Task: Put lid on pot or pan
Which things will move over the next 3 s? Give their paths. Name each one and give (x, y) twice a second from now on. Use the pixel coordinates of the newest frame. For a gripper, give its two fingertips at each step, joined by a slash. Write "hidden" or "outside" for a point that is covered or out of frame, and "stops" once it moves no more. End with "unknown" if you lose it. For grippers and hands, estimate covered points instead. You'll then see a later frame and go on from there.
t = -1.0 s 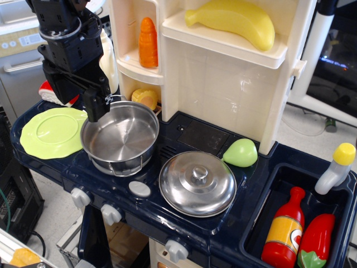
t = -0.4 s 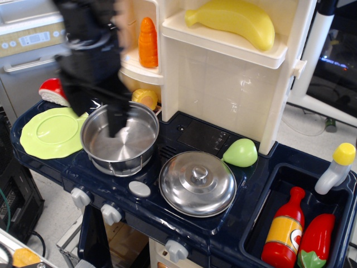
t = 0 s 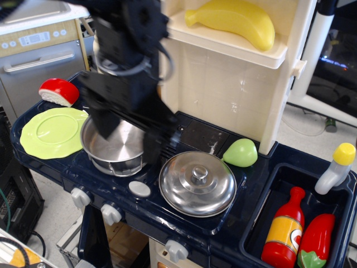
silver pot lid: (197, 184) (197, 184) (197, 184) (192, 172) (184, 152) (175, 132) (146, 121)
black robot gripper: (106, 138)/(149, 163) (143, 160)/(181, 184) (168, 168)/(201, 191) (174, 157)/(203, 178) (173, 136)/(195, 151) (172, 115)/(187, 125) (145, 108)/(157, 115)

